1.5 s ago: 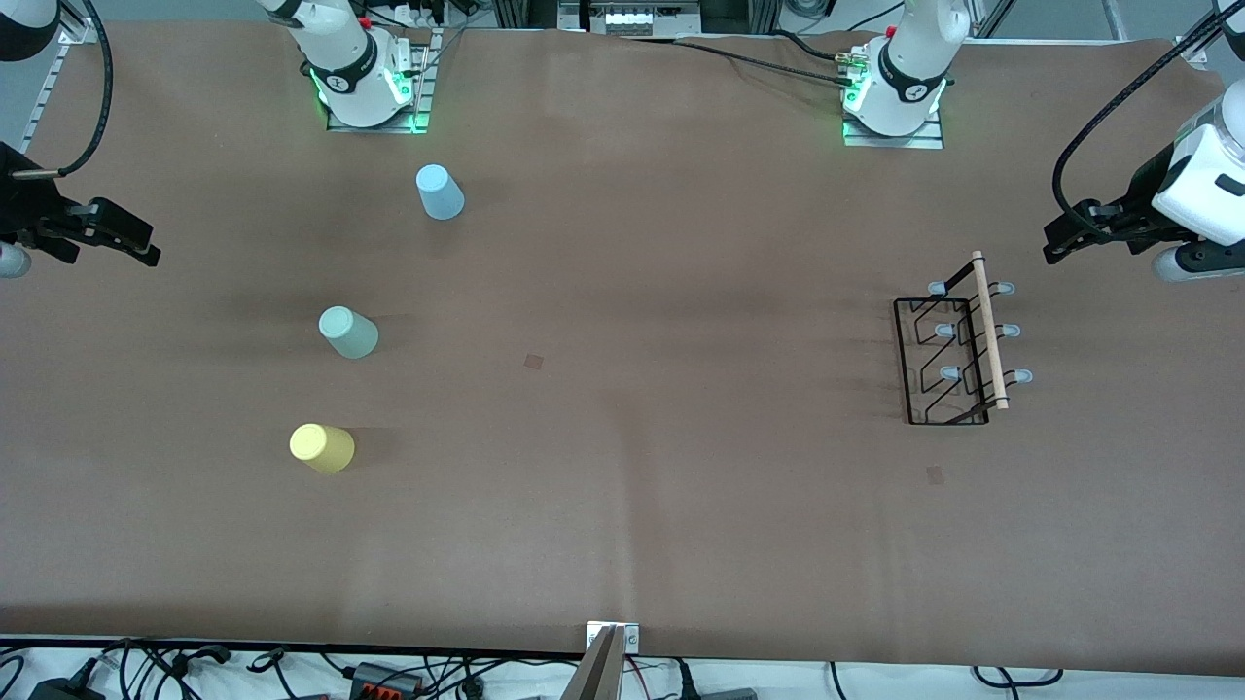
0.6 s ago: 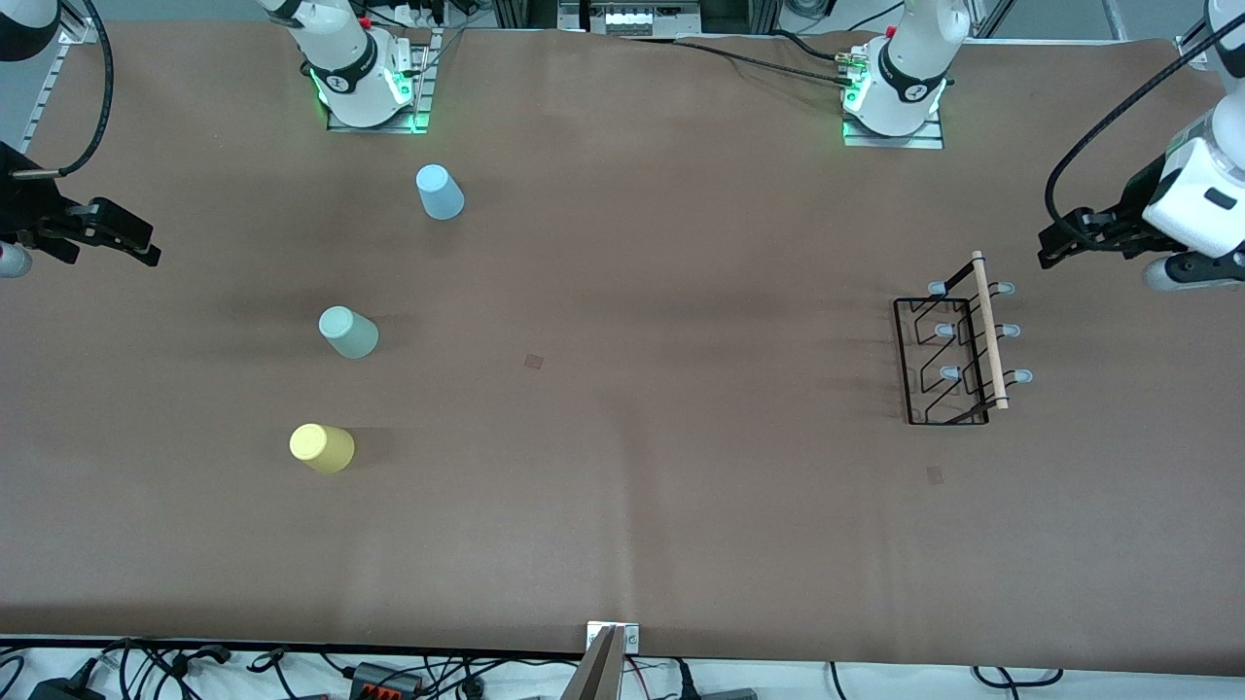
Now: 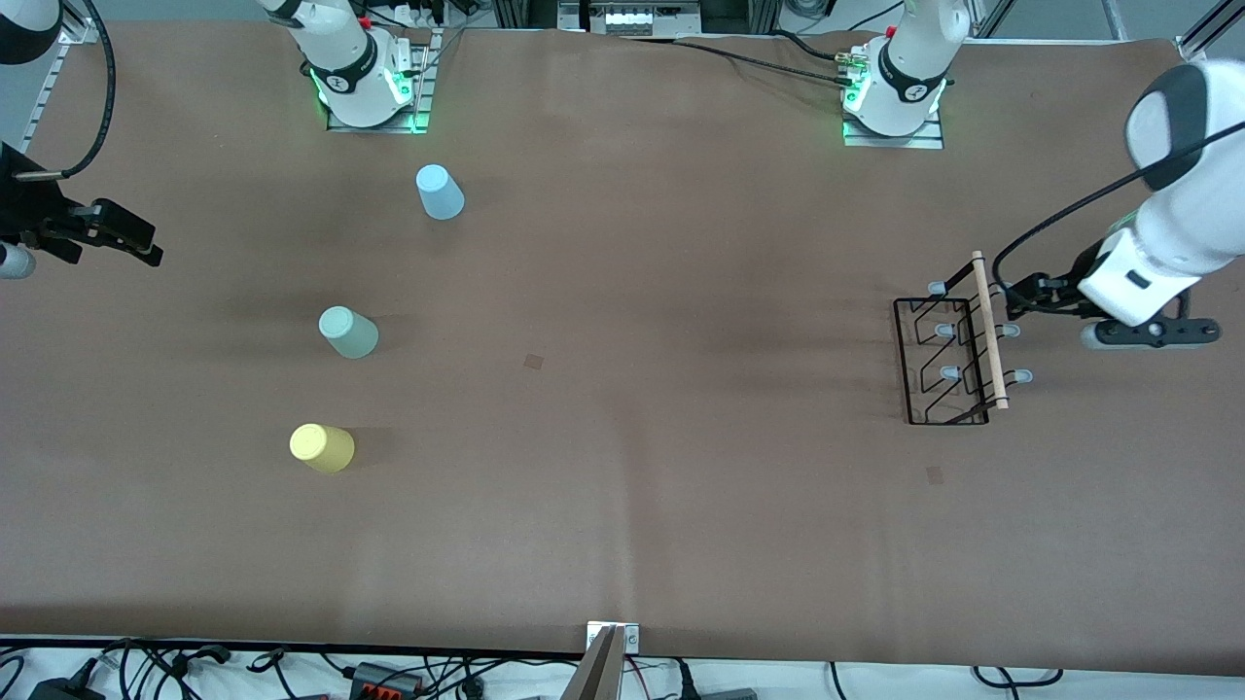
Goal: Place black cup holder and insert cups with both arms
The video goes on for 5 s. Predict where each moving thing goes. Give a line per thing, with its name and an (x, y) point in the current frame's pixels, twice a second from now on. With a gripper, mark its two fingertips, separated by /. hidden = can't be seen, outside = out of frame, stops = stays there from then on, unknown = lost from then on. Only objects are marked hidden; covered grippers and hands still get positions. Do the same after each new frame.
black wire cup holder with wooden handle: (957, 348) (957, 348) (957, 348) (956, 349) (953, 350) (892, 337) (747, 320) (642, 300) (610, 297) (597, 301) (597, 301)
robot's left gripper: (1011, 315)/(1078, 313) (974, 318)/(1033, 318) (963, 315)/(1014, 315) (969, 317)/(991, 318) (974, 319)/(984, 319) (918, 304)/(928, 305) (748, 287)/(758, 288) (631, 262)/(640, 263) (589, 261)/(599, 262) (583, 268)/(602, 270) (653, 290)/(705, 290)
robot's right gripper: (80, 258)/(155, 260) (104, 263)/(176, 265) (178, 287)/(242, 287) (247, 320)/(305, 320) (286, 321)/(341, 322) (303, 319)/(355, 320) (317, 319)/(366, 322) (316, 323)/(365, 327) (317, 323)/(365, 327) (324, 326)/(358, 328) (314, 325)/(351, 325)

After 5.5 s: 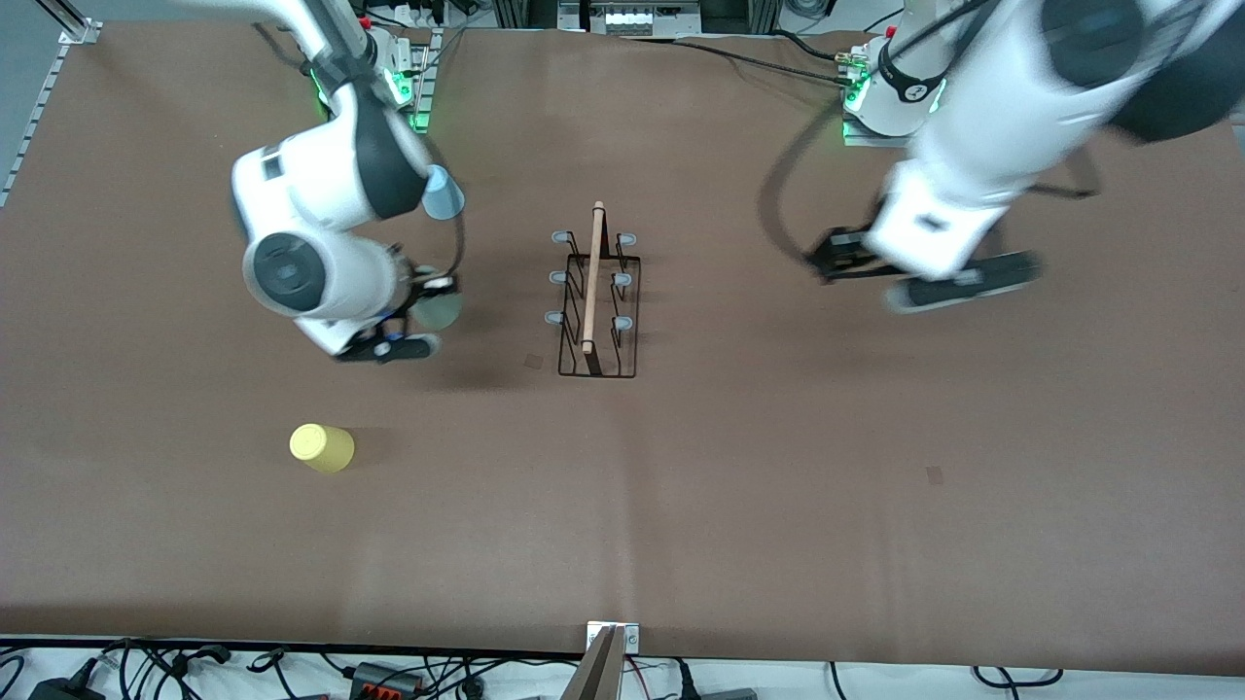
pale green cup: (434, 301) (518, 245) (544, 239) (558, 235) (566, 236) (572, 241) (572, 250) stops
robot's left gripper: (830, 275)/(903, 259) (960, 273)/(1040, 264) (933, 269)/(1014, 264) (951, 274)/(1031, 275) (997, 263)/(1075, 262) (984, 261)/(1062, 262) (936, 249)/(1014, 257) (955, 253)/(1033, 258) (968, 248)/(1046, 252) (1002, 255)/(1078, 258) (1030, 260)/(1105, 260)
robot's right gripper: (405, 289)/(446, 287) (485, 230)/(526, 227) (514, 218)/(553, 213) (523, 219)/(562, 213) (526, 224)/(565, 218) (533, 227)/(571, 221) (535, 236)/(572, 231) (526, 240)/(578, 234) (496, 249)/(554, 247) (379, 338)/(440, 349) (299, 418)/(358, 424)

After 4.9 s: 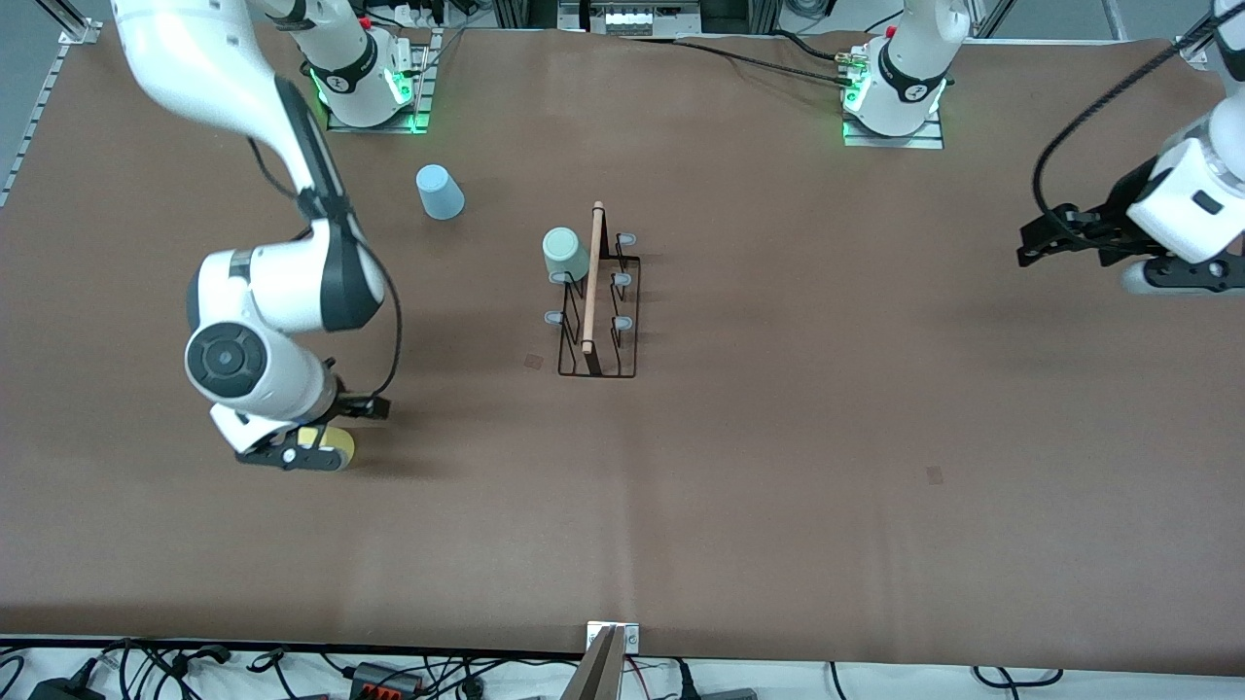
yellow cup: (323, 447) (323, 447) (323, 447) (323, 447) (323, 447) (326, 448) (367, 428) (462, 373) (535, 332) (545, 329) (549, 330)
robot's left gripper: (1023, 260)/(1098, 260) (1012, 258)/(1088, 260) (998, 255)/(1073, 253) (993, 255)/(1069, 252) (994, 255)/(1069, 252) (993, 255)/(1068, 252) (993, 255)/(1069, 252) (993, 255)/(1069, 252) (1001, 256)/(1076, 252) (995, 254)/(1071, 252) (982, 251)/(1058, 251)
robot's right gripper: (311, 407)/(371, 414) (289, 426)/(344, 431) (281, 435)/(335, 439) (285, 437)/(339, 440) (285, 442)/(339, 443) (296, 444)/(333, 444) (325, 429)/(365, 425) (423, 364)/(465, 364) (511, 315)/(552, 320) (521, 314)/(561, 319) (526, 316)/(566, 321)

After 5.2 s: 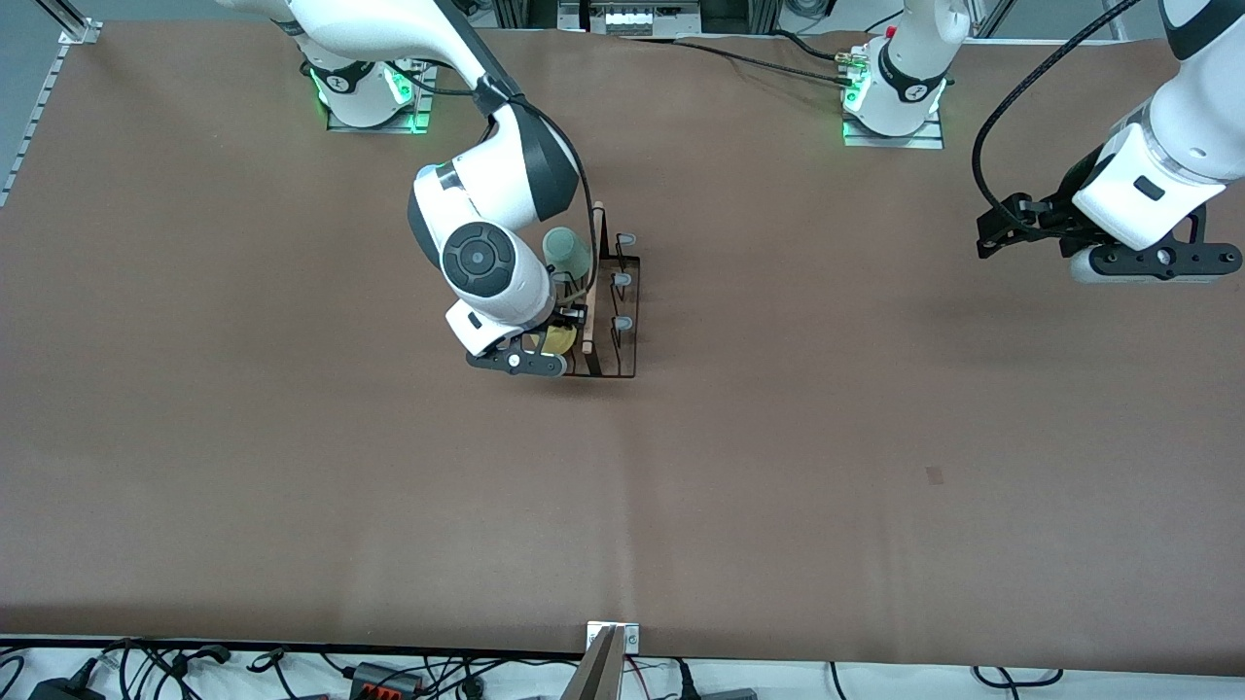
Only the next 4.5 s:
robot's left gripper: (982, 251)/(1059, 251) (1015, 262)/(1091, 257) (1033, 268)/(1109, 263) (1044, 269)/(1120, 263) stops
robot's right gripper: (528, 319)/(566, 324) (527, 318)/(576, 324) (518, 319)/(575, 326) (420, 347)/(481, 356) (319, 349)/(385, 361) (170, 355)/(234, 369) (65, 333)/(140, 341) (74, 307)/(148, 311) (92, 264)/(165, 268) (97, 263)/(170, 266)

